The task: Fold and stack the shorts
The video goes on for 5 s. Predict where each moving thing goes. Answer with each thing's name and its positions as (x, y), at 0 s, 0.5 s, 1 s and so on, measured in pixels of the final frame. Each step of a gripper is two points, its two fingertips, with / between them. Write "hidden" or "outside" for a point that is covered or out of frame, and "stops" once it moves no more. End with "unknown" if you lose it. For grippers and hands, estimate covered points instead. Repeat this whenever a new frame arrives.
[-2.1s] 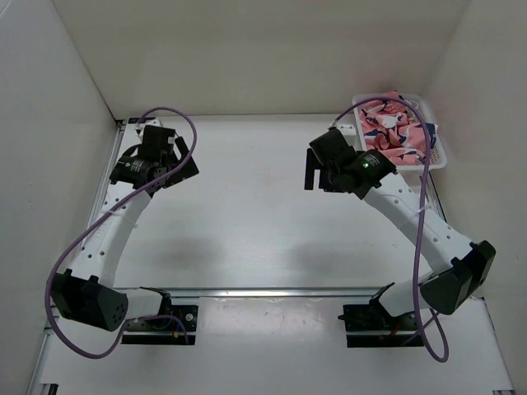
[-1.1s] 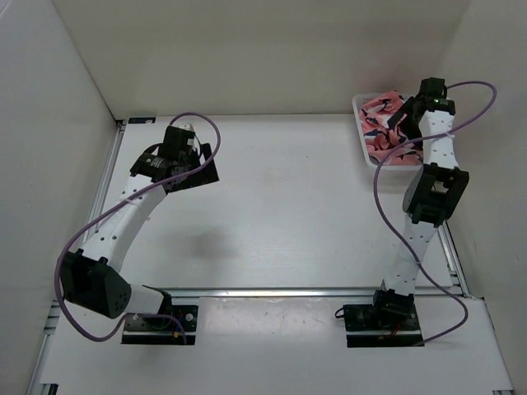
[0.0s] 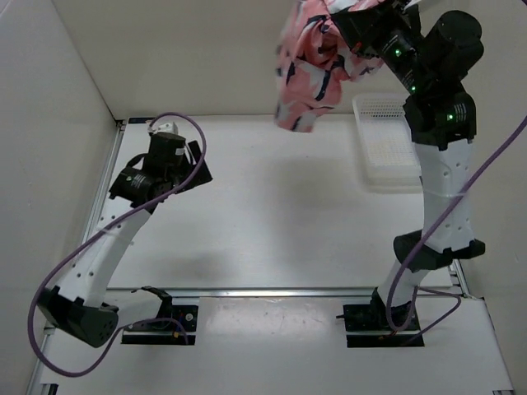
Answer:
pink shark-print shorts: (317, 58) (264, 198) (259, 206) (270, 206) (298, 208) (302, 211) (302, 207) (293, 189) (262, 175) (268, 194) (268, 194)
robot's left gripper: (179, 183)/(207, 173) (140, 173)/(169, 158) (177, 229)/(202, 217) (202, 212)/(211, 207) (259, 222)/(285, 220) (212, 214)/(236, 204) (236, 212)/(236, 212) (224, 147)/(224, 147) (194, 202)/(219, 193) (181, 234)/(198, 224) (191, 242)/(209, 228)
robot's right gripper: (337, 14)/(337, 14) (297, 158)/(322, 167) (321, 203)/(336, 207) (322, 203)/(347, 210) (342, 194)/(367, 204) (310, 255)/(336, 255) (301, 284)/(315, 280) (320, 178)/(320, 178) (325, 222)/(351, 217) (328, 234)/(345, 241) (324, 236)/(335, 250)

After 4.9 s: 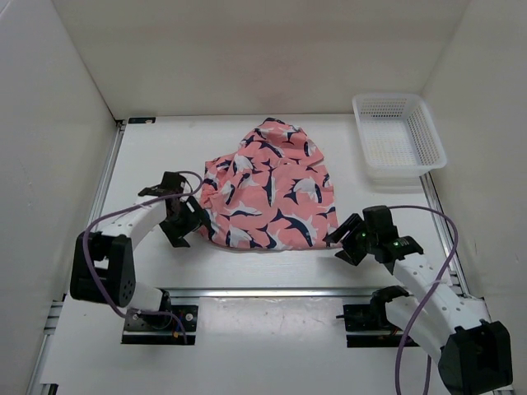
pink shark-print shorts: (268, 194) (269, 192) (269, 184) (262, 157) (281, 174) (311, 206) (278, 217) (261, 199) (253, 211) (246, 223) (245, 223)
robot's left gripper: (189, 245)/(209, 230) (204, 229)/(204, 229) (204, 219)/(204, 219) (186, 136)/(186, 136) (152, 144)/(152, 144) (185, 147)/(185, 147) (206, 168)/(206, 168) (200, 142)/(200, 142) (189, 156)/(189, 156) (173, 185)/(175, 183) (149, 202)/(164, 187)
robot's right gripper: (324, 239)/(336, 253) (324, 237)/(334, 252) (329, 228)/(329, 228) (363, 126)/(363, 126) (451, 94)/(451, 94) (416, 52)/(416, 52) (325, 117)/(325, 117) (312, 120)/(312, 120) (290, 192)/(290, 192) (269, 271)/(270, 270) (266, 268)/(291, 256)

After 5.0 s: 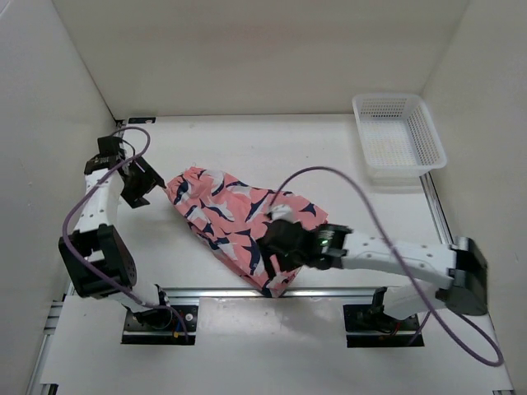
pink shark-print shorts: (245, 223) (246, 224) (249, 220) (255, 210) (261, 206) (273, 206) (239, 195) (246, 202) (246, 205) (234, 210) (231, 216)
robot's left gripper: (149, 202)/(164, 187) (167, 195)/(173, 190) (173, 212)/(178, 209) (162, 216)/(181, 202) (175, 210)/(193, 197) (201, 194)/(202, 194) (168, 167)/(169, 166) (218, 169)/(219, 169) (217, 185)/(218, 185) (167, 211)/(168, 210) (161, 215)/(162, 214)
robot's right gripper: (266, 268)/(291, 256) (272, 257)/(282, 255) (277, 266)/(290, 266) (294, 218)/(317, 220) (298, 204)/(323, 205) (302, 207)/(328, 209) (304, 207)/(330, 208) (300, 216)/(325, 218) (299, 219)/(308, 220) (242, 217)/(242, 217) (213, 249)/(213, 249)

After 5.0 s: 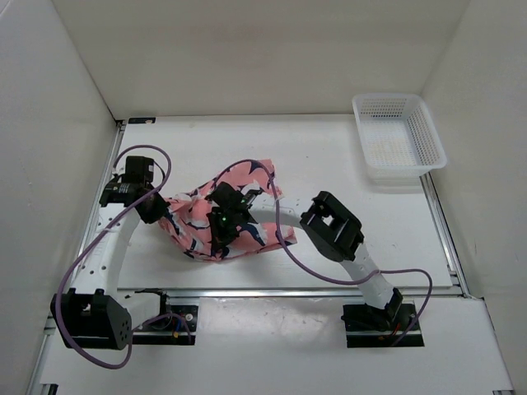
pink shark-print shorts: (231, 216) (231, 209) (232, 198) (242, 206) (235, 203) (229, 211) (229, 211) (237, 212) (245, 213) (251, 214) (249, 217)
robot's left gripper: (161, 215)/(162, 214) (160, 207)/(161, 206) (203, 155)/(204, 155) (248, 187)/(249, 188) (187, 172)/(189, 172) (170, 198)/(171, 198) (172, 200)/(173, 199) (166, 201)/(167, 200) (169, 219)/(170, 219) stops
robot's right gripper: (213, 249)/(213, 249) (229, 223)/(229, 223) (294, 216)/(294, 216) (331, 221)/(331, 221) (277, 218)/(290, 218) (267, 235)/(288, 239) (268, 236)/(285, 247) (285, 239)/(285, 239) (311, 238)/(312, 238) (267, 210)/(267, 210) (223, 247)/(223, 247)

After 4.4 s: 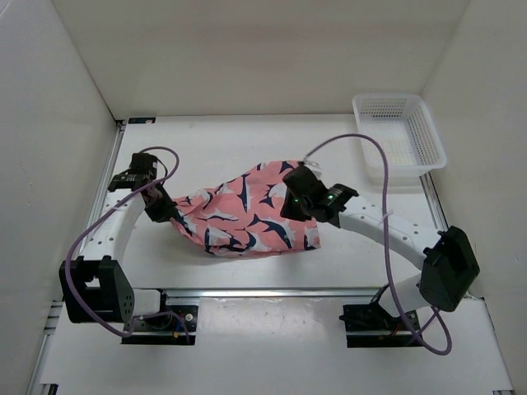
pink shark-print shorts: (251, 214) (250, 217) (248, 219) (246, 219) (242, 210) (263, 214) (270, 224) (269, 225) (268, 225) (278, 227) (289, 229)
robot's left gripper: (173, 218)/(174, 217) (172, 218)/(173, 217) (172, 217)/(173, 217) (170, 209)/(171, 209) (187, 176)/(189, 176) (253, 177)/(254, 177) (275, 195)/(276, 195) (249, 193)/(276, 196) (215, 198)/(240, 197) stops
robot's right gripper: (281, 213)/(287, 214) (225, 243)/(225, 243) (226, 244)/(226, 244) (218, 253)/(218, 253) (287, 199)/(288, 199) (324, 231)/(324, 231) (311, 228)/(311, 228) (320, 222)/(325, 226) (273, 209)/(296, 210) (288, 211)/(288, 211) (310, 210)/(311, 210)

